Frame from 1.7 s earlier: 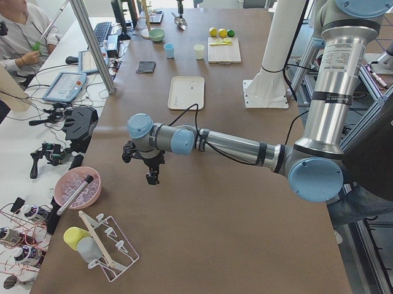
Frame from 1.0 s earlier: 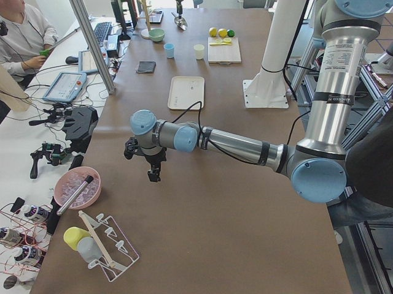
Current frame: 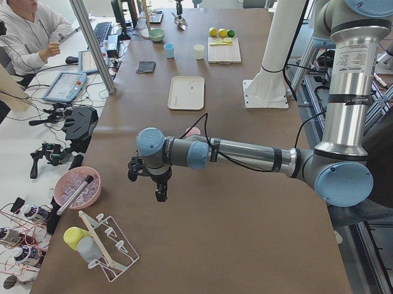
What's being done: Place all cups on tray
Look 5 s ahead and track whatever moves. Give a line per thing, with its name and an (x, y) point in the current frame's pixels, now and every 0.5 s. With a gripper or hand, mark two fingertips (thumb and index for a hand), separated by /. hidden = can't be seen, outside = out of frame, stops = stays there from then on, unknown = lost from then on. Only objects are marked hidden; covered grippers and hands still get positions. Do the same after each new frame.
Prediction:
pink cup: (193, 137) (193, 137) hidden hidden hidden hidden hidden (193, 137) (193, 137) (193, 135) (191, 127)
pale yellow cup: (199, 51) (199, 51) (199, 51) (199, 51) (199, 51) (199, 51) (199, 51) (197, 52) (193, 52) (190, 54) (191, 60)
hand on the left: (58, 43)/(60, 46) (64, 52)/(67, 54) (66, 56)/(70, 58) stops
robot's left gripper: (164, 198)/(167, 178) (169, 205)/(170, 184) (167, 203)/(169, 183) (164, 197)/(166, 177) (159, 180)/(163, 161) (164, 157)/(167, 141) (165, 151)/(168, 135) (167, 148)/(169, 133) (179, 143)/(180, 129) (187, 144)/(189, 132) (192, 145)/(193, 138)
robot's right gripper: (181, 20)/(179, 17) (178, 17)/(177, 14) (178, 16)/(177, 13) (178, 17)/(177, 14) (182, 27)/(182, 23) (191, 38)/(190, 34) (196, 46)/(195, 41) (198, 50)/(197, 45) (197, 50)/(197, 49) (189, 50)/(188, 49) (187, 54)/(187, 54)

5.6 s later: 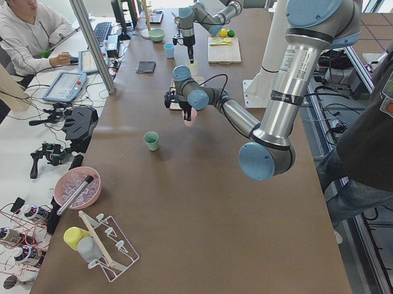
pink cup: (190, 117) (192, 105) (193, 97) stops
green cup: (151, 141) (151, 141) (151, 141) (151, 141) (151, 141) (151, 141) (152, 141) (152, 141) (157, 128) (165, 104) (175, 99)
blue cup: (169, 51) (169, 51) (169, 51) (169, 51) (169, 51) (169, 51) (170, 55) (170, 61) (174, 68) (180, 76) hidden
robot's left gripper: (190, 122)/(190, 122) (192, 102)/(192, 102) (193, 101)/(193, 98) (178, 109)/(179, 98) (151, 131)/(155, 118) (143, 141)/(148, 128) (144, 150)/(148, 138) (151, 152)/(154, 141) (153, 133)/(153, 133) (164, 109)/(164, 108) (178, 101)/(178, 101)
robot's right gripper: (192, 64)/(192, 64) (192, 72)/(192, 71) (190, 70)/(190, 68) (174, 45)/(174, 41) (168, 41)/(169, 36) (170, 47)/(171, 42) (170, 47)/(170, 47) (169, 54)/(169, 54) (176, 66)/(176, 66) (181, 74)/(181, 72) (177, 68)/(178, 63)

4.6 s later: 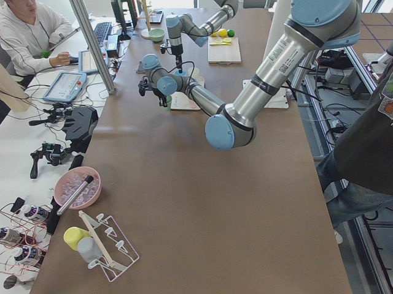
green cup: (166, 101) (177, 98) stops
robot's left gripper: (167, 107)/(167, 106) (179, 101)/(179, 101) (174, 105)/(175, 97) (164, 126)/(167, 113) (153, 159)/(161, 144) (160, 183)/(167, 166) (163, 190)/(170, 171) stops
robot's right gripper: (181, 74)/(181, 72) (176, 66)/(177, 61) (174, 52)/(175, 48) (174, 39)/(174, 35) (178, 30)/(177, 26) (179, 24)/(178, 20) stops

